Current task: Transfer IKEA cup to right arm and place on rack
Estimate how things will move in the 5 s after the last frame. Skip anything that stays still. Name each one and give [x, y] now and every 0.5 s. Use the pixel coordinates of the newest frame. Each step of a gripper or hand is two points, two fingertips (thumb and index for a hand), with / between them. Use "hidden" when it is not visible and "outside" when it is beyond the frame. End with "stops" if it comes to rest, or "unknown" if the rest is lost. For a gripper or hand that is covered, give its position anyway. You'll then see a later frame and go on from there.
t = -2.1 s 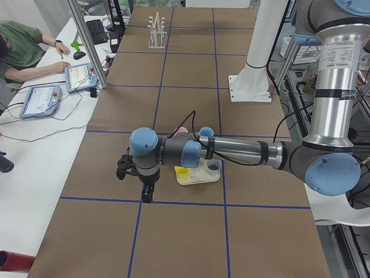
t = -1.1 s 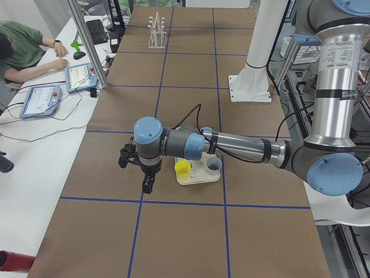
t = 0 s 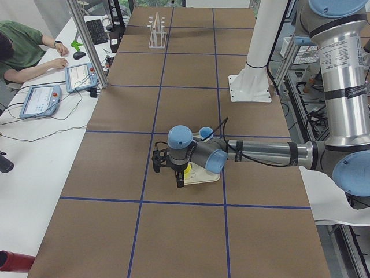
yellow cup: [183, 170] [183, 170] [183, 170] [183, 170] [176, 165] [157, 151] [138, 137] [136, 102] [143, 80] [152, 68] [161, 55]
robot's left gripper: [179, 184]/[178, 166] [181, 184]/[180, 167] [183, 183]/[182, 169] [185, 181]/[184, 170] [184, 176]/[184, 176] [170, 173]/[170, 172] [143, 146]/[143, 145] [141, 108]/[141, 107] [149, 84]/[149, 84] [156, 69]/[156, 69] [166, 56]/[166, 56]
robot's right gripper: [173, 5]/[173, 1] [172, 4]/[173, 1] [172, 4]/[172, 1] [172, 4]/[172, 1] [171, 2]/outside [165, 4]/[165, 1] [157, 12]/[159, 10] [152, 18]/[156, 18] [154, 22]/[159, 26] [158, 27]/[163, 36] [162, 31]/[168, 42]

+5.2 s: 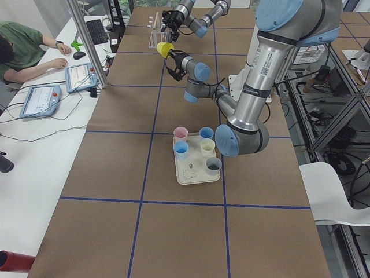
yellow cup: [165, 49] [167, 46] [170, 44] [171, 44] [167, 40] [159, 35] [152, 29] [148, 22] [146, 13] [144, 7] [146, 9]
robot's left gripper: [169, 53]/[169, 53] [173, 48]/[173, 48] [174, 47]/[174, 47] [175, 47]/[175, 47] [176, 49]/[174, 47] [180, 54]/[171, 45] [180, 56]/[172, 45] [178, 59]/[173, 46] [180, 59]/[176, 44] [180, 67]/[177, 51] [179, 69]/[176, 54]
robot's right gripper: [162, 32]/[168, 43] [165, 36]/[171, 47] [165, 37]/[171, 48] [164, 39]/[171, 51] [164, 42]/[169, 50] [161, 41]/[166, 49] [148, 29]/[151, 36] [141, 17]/[144, 20] [139, 9]/[141, 6] [140, 6]/[143, 1] [143, 9]/[145, 3]

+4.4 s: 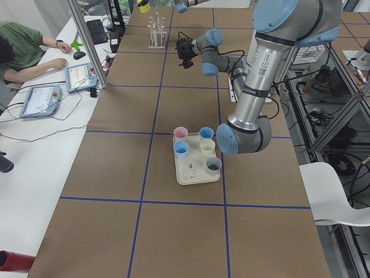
yellow cup: [144, 6] [146, 9] [148, 11] [149, 15] [150, 19] [151, 23] stops
robot's left gripper: [180, 65]/[176, 50] [179, 69]/[177, 54] [179, 70]/[176, 55] [180, 69]/[177, 54] [180, 69]/[177, 54] [176, 72]/[173, 57] [166, 89]/[165, 75] [174, 121]/[176, 108] [172, 138]/[174, 124] [173, 151]/[174, 136] [177, 158]/[178, 144]
robot's right gripper: [140, 6]/[142, 1] [142, 8]/[144, 2] [143, 12]/[145, 7] [146, 16]/[147, 10] [147, 18]/[148, 10] [147, 13]/[148, 6] [148, 8]/[150, 6] [152, 10]/[155, 11] [156, 21]/[159, 22] [157, 24]/[160, 26] [158, 25]/[161, 27]

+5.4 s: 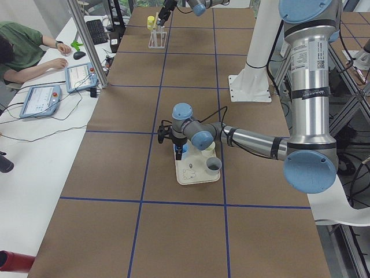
light blue cup: [181, 151] [180, 151] [168, 137] [155, 122] [150, 98] [150, 68] [158, 44] [161, 38] [162, 36] [164, 34] [166, 33]
robot's left gripper: [178, 159]/[179, 146] [179, 156]/[180, 153] [181, 149]/[181, 149] [163, 132]/[163, 132] [145, 99]/[145, 99] [151, 71]/[151, 71] [164, 49]/[164, 49] [169, 41]/[169, 41] [168, 42]/[168, 42] [169, 39]/[169, 39] [170, 38]/[170, 38]
robot's right gripper: [158, 25]/[161, 27] [158, 25]/[161, 27] [158, 25]/[161, 26] [157, 24]/[161, 26] [155, 21]/[160, 25] [154, 14]/[160, 23] [155, 12]/[161, 24] [157, 15]/[163, 27] [159, 18]/[165, 30] [160, 20]/[166, 33] [159, 22]/[165, 34]

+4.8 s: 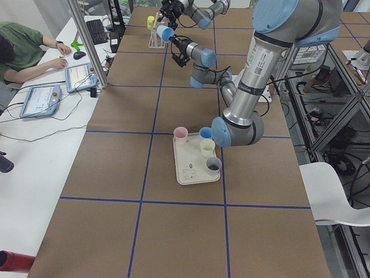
light blue cup: [165, 33] [166, 32] [167, 31] [167, 31] [166, 31] [165, 30] [157, 23] [152, 16] [157, 9] [162, 2] [164, 5]
hand on the left: [63, 58]/[68, 61] [63, 58]/[68, 61] [63, 58]/[68, 61] [62, 58]/[67, 60] [60, 56]/[65, 57] [59, 53]/[63, 55] stops
robot's left gripper: [170, 39]/[170, 38] [170, 37]/[170, 37] [171, 37]/[171, 36] [173, 37]/[173, 36] [174, 37]/[172, 35] [177, 42]/[170, 33] [177, 43]/[169, 33] [175, 48]/[169, 35] [165, 59]/[159, 44] [159, 65]/[154, 50] [158, 68]/[153, 53]
robot's right gripper: [159, 22]/[165, 34] [159, 23]/[165, 35] [159, 24]/[165, 35] [159, 24]/[165, 36] [158, 28]/[162, 36] [156, 26]/[160, 35] [148, 18]/[152, 26] [142, 11]/[145, 15] [147, 5]/[149, 6] outside [158, 2]/outside

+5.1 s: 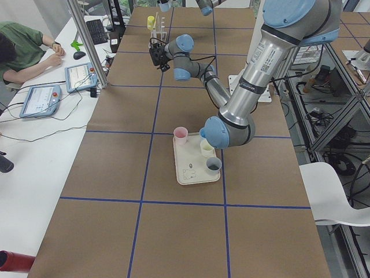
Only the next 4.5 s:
light blue cup: [164, 5] [164, 8] [164, 11] [163, 13] [163, 12] [162, 12] [162, 11] stops
robot's left gripper: [158, 68]/[153, 53] [158, 69]/[152, 55] [158, 72]/[153, 58] [158, 73]/[153, 58] stops
robot's right gripper: [158, 2]/outside [158, 8]/[161, 4] [158, 10]/[160, 6] [157, 11]/[159, 7] [156, 10]/[159, 6] [155, 10]/[158, 6] [154, 10]/[157, 6] [154, 8]/[157, 4] [154, 6]/[157, 2] [156, 3]/outside

